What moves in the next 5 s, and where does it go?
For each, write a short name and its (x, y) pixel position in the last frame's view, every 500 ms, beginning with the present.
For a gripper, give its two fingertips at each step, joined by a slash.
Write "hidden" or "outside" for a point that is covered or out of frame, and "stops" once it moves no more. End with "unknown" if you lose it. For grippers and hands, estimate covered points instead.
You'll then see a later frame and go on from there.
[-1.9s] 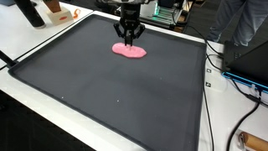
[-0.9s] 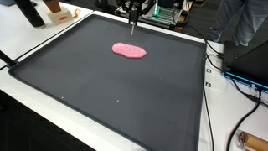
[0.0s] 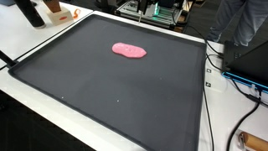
thin wooden stick: (140, 17) (141, 15) (142, 15) (139, 15) (134, 15) (129, 15) (125, 17) (122, 20) (119, 23) (117, 27) (116, 29)
gripper: (137, 12)/(143, 14) (139, 11)/(144, 13) (139, 11)/(144, 13) (136, 10)/(141, 12) (129, 9)/(135, 8) (121, 11)/(126, 10) (116, 16)/(120, 14) (114, 20)/(117, 17) (110, 24)/(113, 22) (109, 28)/(112, 26) (109, 30)/(112, 28)

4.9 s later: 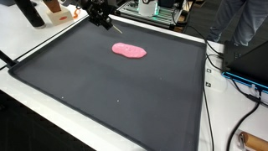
thin wooden stick: (116, 29) (116, 29) (115, 29) (118, 24) (121, 19) (123, 15) (124, 12) (129, 10) (134, 12) (138, 15) (140, 24)
gripper: (109, 30)/(112, 27) (109, 30)/(111, 28) (108, 30)/(110, 28) (109, 26)/(112, 24) (112, 19)/(116, 16) (118, 12)/(122, 10) (123, 9)/(128, 8) (125, 7)/(131, 6) (125, 7)/(131, 6) (130, 10)/(136, 10) (140, 21)/(145, 22)

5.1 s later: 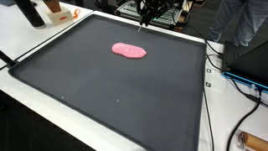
thin wooden stick: (140, 27) (139, 34) (141, 38) (142, 40) (141, 42) (139, 42) (137, 41) (135, 40) (134, 36) (133, 29) (133, 22)
gripper: (140, 24)/(145, 26) (141, 33)/(145, 34) (144, 37)/(147, 39) (145, 41)/(148, 43) (144, 43)/(147, 45) (141, 43)/(144, 45) (137, 43)/(141, 45) (136, 42)/(140, 43) (133, 35)/(138, 37) (130, 27)/(135, 28) (130, 18)/(135, 20)

